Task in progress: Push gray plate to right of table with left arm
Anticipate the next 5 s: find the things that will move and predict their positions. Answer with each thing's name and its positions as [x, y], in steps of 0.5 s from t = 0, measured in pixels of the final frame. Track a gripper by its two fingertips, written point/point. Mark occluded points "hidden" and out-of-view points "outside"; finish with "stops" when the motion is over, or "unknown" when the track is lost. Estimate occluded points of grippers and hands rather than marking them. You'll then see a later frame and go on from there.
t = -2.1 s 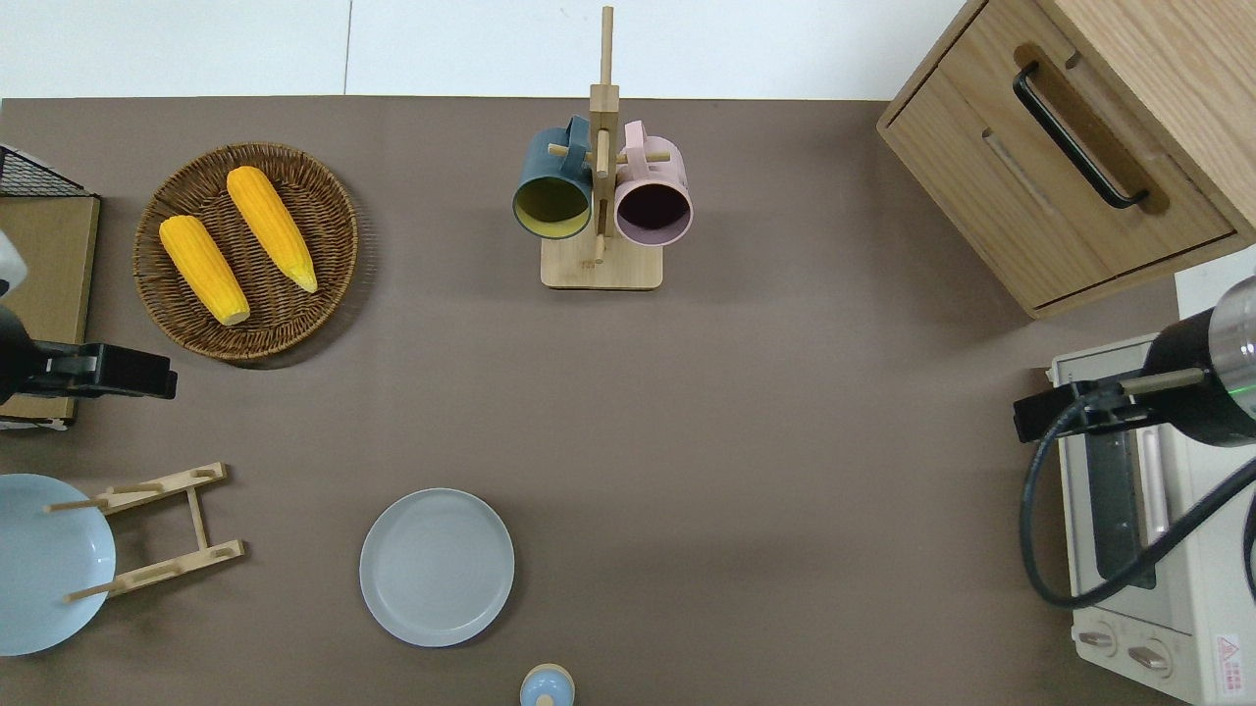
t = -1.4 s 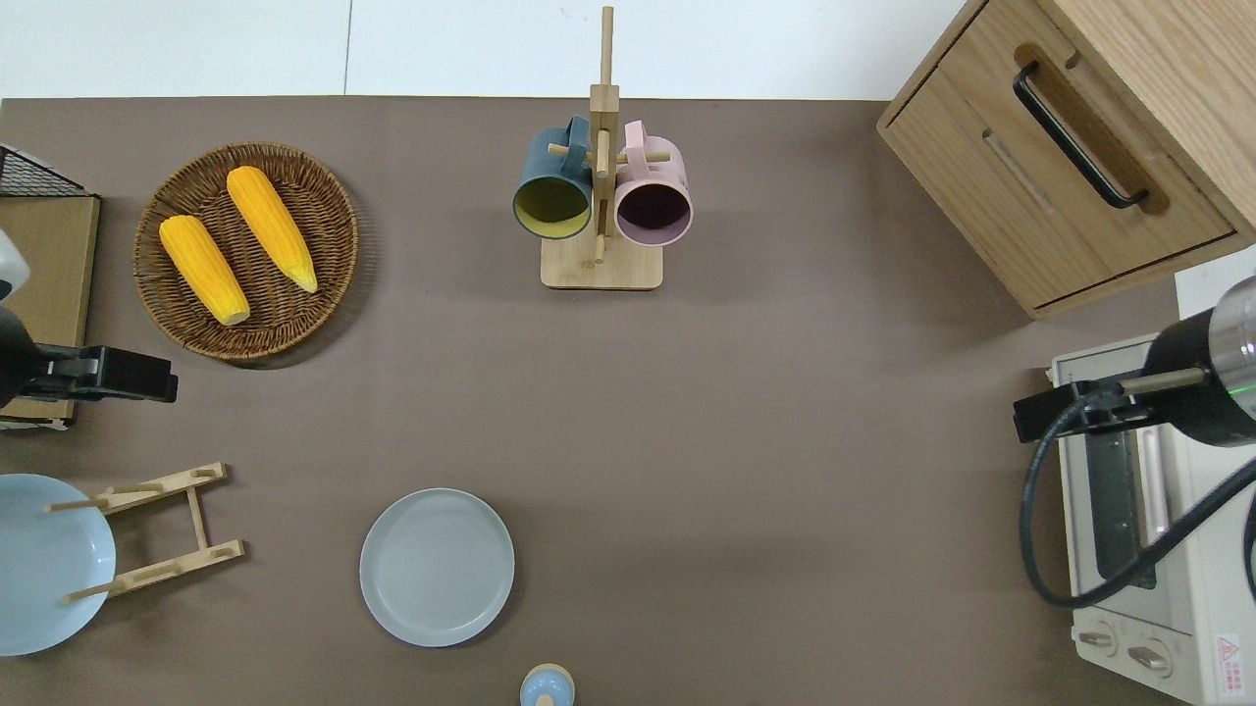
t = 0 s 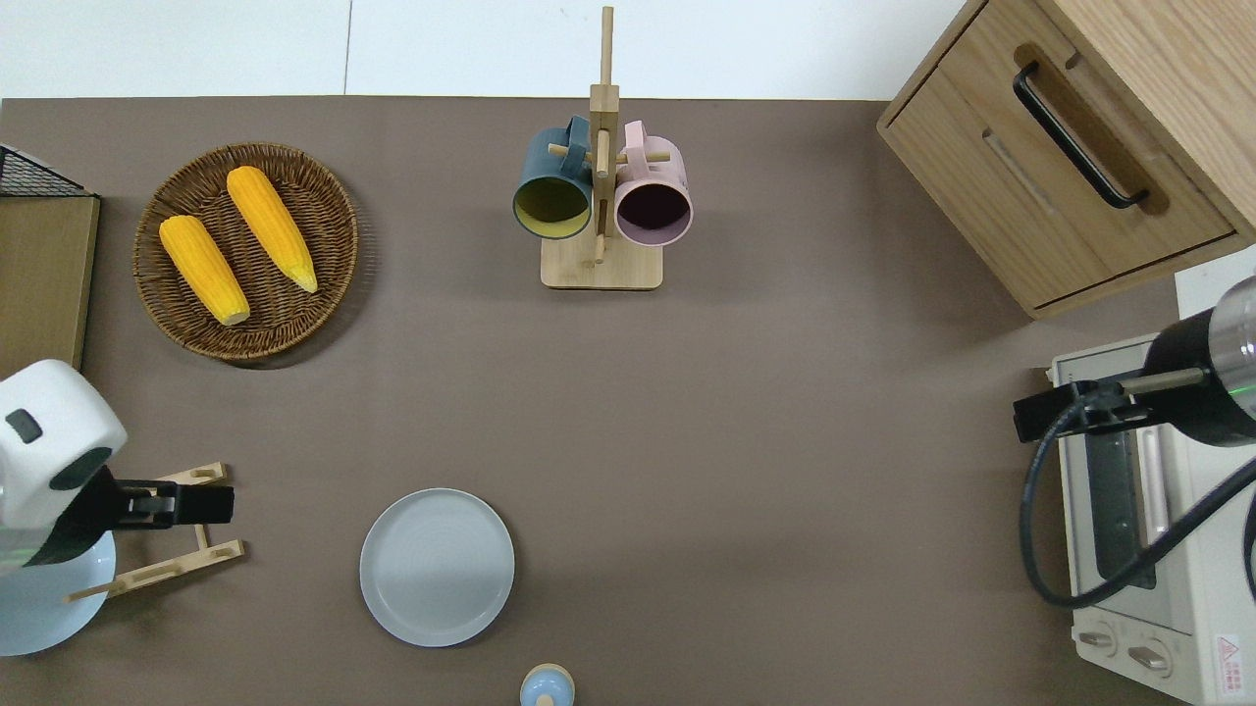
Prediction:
robot's left gripper: [230, 514]/[126, 516] [271, 557]/[174, 558] [325, 578]/[236, 579] [343, 593]/[259, 594] [358, 591]/[277, 591] [370, 587]/[292, 586] [401, 578]/[328, 576] [413, 571]/[344, 570] [396, 566]/[363, 566] [380, 564]/[376, 564] [379, 564]/[378, 564]

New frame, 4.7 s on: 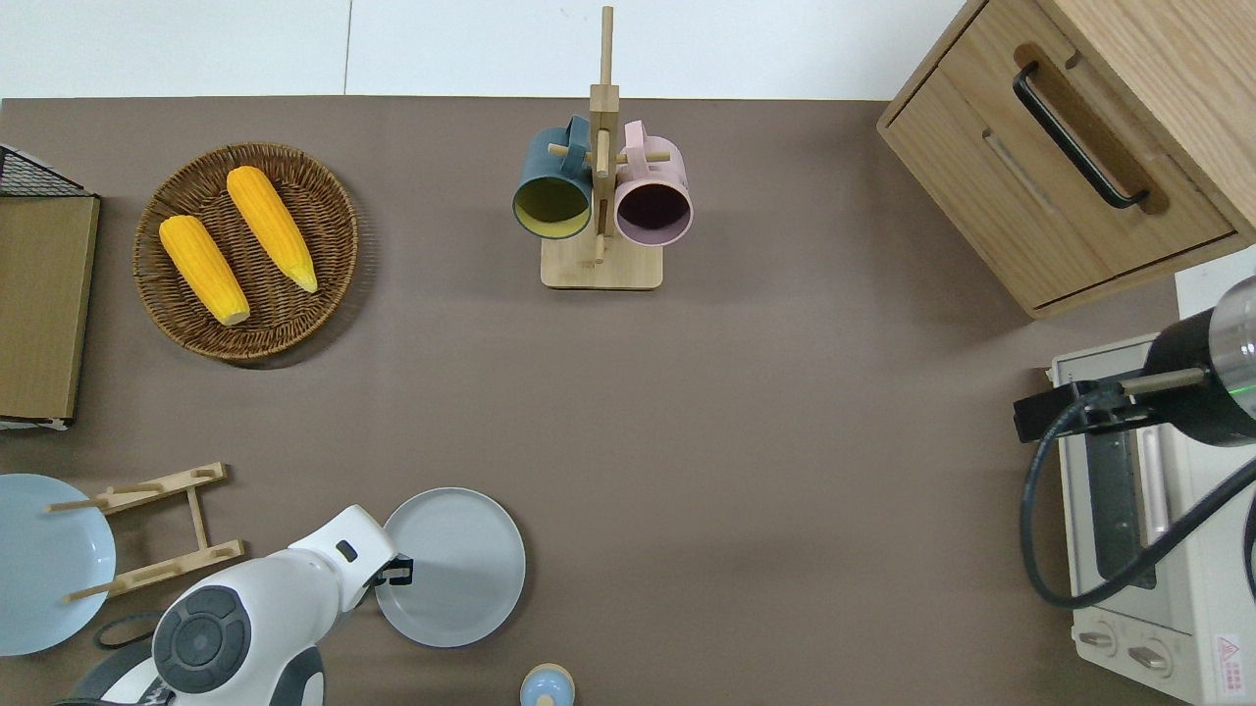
gray plate: [449, 567] [461, 559] [485, 550] [525, 547] [574, 549] [625, 552] [674, 552] [722, 548] [771, 545] [793, 547] [798, 547]
robot's left gripper: [379, 564]/[377, 564] [384, 563]/[383, 563] [419, 557]/[417, 557] [445, 556]/[444, 556] [502, 562]/[501, 562] [555, 570]/[553, 570] [601, 571]/[600, 572] [651, 572]/[649, 572] [703, 572]/[702, 573] [727, 575]/[726, 576] [734, 573]/[721, 577]

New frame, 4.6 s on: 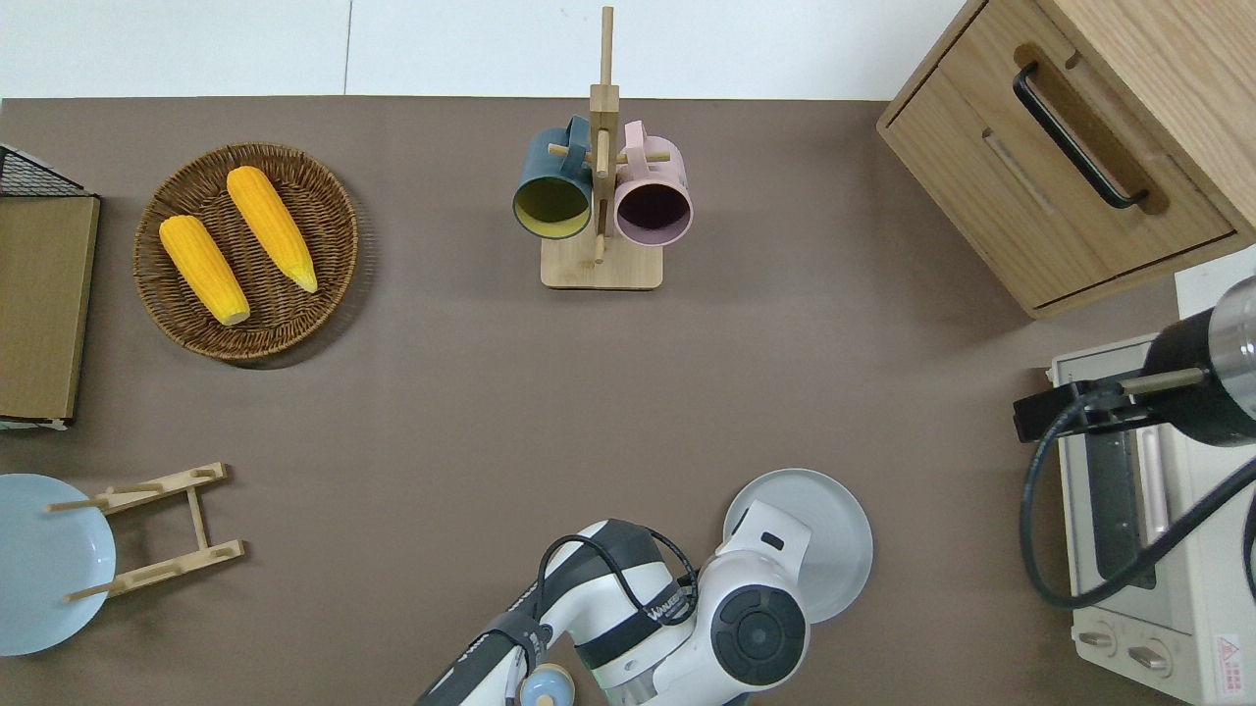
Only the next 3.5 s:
robot's left gripper: [729, 575]/[727, 575] [738, 570]/[714, 578] [753, 564]/[686, 582] [728, 551]/[660, 567] [675, 527]/[600, 540] [573, 496]/[491, 506] [409, 461]/[320, 469] [267, 443]/[171, 443]

